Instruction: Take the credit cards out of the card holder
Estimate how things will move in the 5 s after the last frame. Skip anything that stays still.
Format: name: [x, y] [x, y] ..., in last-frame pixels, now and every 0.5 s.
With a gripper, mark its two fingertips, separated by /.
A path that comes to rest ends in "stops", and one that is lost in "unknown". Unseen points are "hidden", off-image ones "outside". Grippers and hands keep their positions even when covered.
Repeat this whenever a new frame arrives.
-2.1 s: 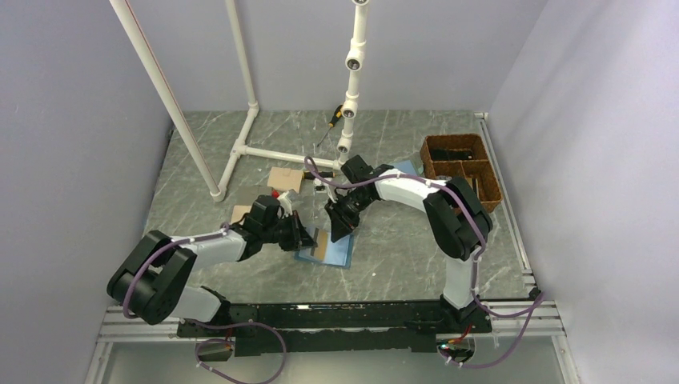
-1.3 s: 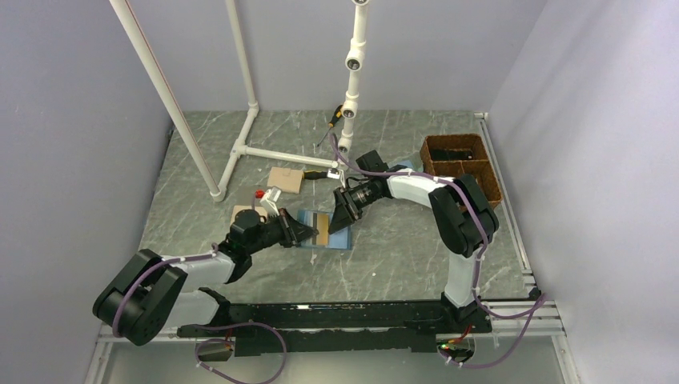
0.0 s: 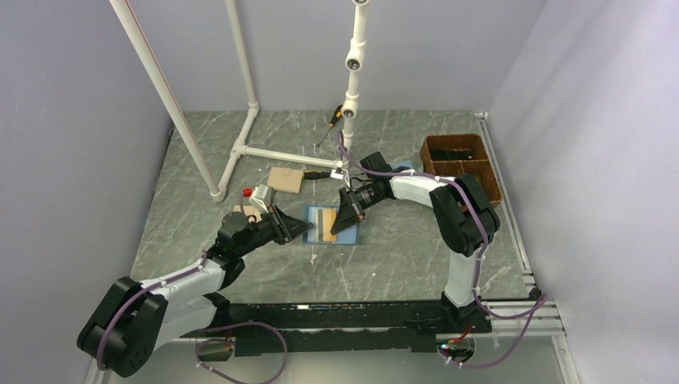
blue card holder: [331, 225] [331, 226] [331, 226] [328, 229] [321, 237] [314, 244] [315, 245] [325, 245] stops
gold credit card with black stripe: [328, 225] [328, 225] [328, 225] [332, 225] [342, 224] [352, 222] [375, 206] [389, 195] [399, 186] [404, 180] [425, 171]
robot's left gripper: [311, 224]/[312, 224] [311, 230]/[314, 229] [313, 230]/[315, 229] [313, 228]/[313, 228] [305, 229]/[305, 229] [307, 240]/[307, 240] [312, 240]/[312, 240] [328, 237]/[328, 237] [322, 242]/[325, 241] [302, 240]/[314, 240] [283, 209]/[306, 211]
robot's right gripper: [331, 232]/[331, 232] [332, 233]/[332, 233] [332, 233]/[332, 233] [332, 232]/[332, 232] [339, 234]/[339, 234] [355, 232]/[355, 232] [380, 212]/[380, 211] [397, 200]/[397, 200] [401, 194]/[401, 194] [405, 187]/[405, 187] [424, 179]/[424, 179]

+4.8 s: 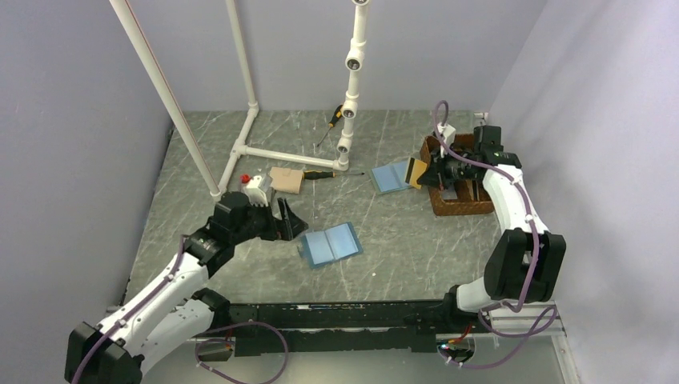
gold credit card with black stripe: [416, 173] [444, 166] [477, 169] [478, 178] hidden hidden hidden [474, 186] stops
robot's left gripper: [284, 223]/[307, 224] [282, 187]/[307, 196] [274, 198]/[300, 209] [273, 198]/[299, 210] [273, 197]/[298, 209] [290, 200]/[312, 212] [323, 240]/[344, 243] [327, 240]/[352, 237] stops
robot's right gripper: [418, 181]/[418, 181] [446, 175]/[446, 175] [479, 178]/[480, 178] [480, 189]/[481, 189] [484, 190]/[497, 189] [429, 183]/[441, 174] [375, 208]/[377, 204] [358, 226]/[358, 226] [347, 233]/[347, 233] [349, 232]/[349, 232] [342, 237]/[342, 237]

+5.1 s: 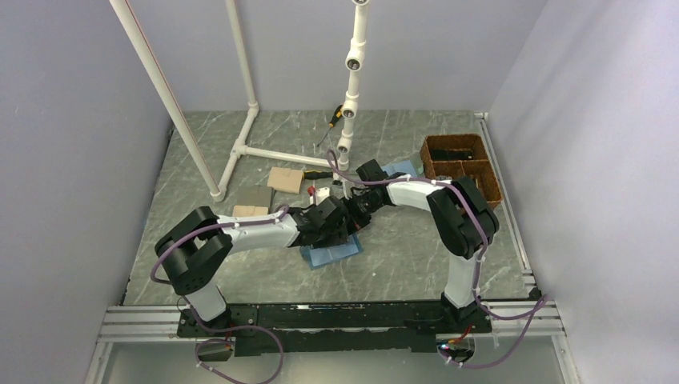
robot's left gripper: [326, 243]/[346, 239] [332, 242]/[332, 242] [332, 242]/[332, 242] [331, 243]/[344, 240] [328, 241]/[344, 240] [300, 237]/[324, 238] [295, 233]/[319, 232] [262, 179]/[283, 172] [258, 179]/[280, 178] stops
robot's right gripper: [340, 237]/[340, 237] [340, 233]/[340, 233] [357, 229]/[357, 229] [347, 239]/[347, 239] [349, 225]/[351, 223] [349, 238]/[350, 228] [384, 201]/[394, 179] [440, 157]/[469, 149] [441, 150]/[468, 147] [440, 154]/[465, 152] [441, 154]/[467, 153]

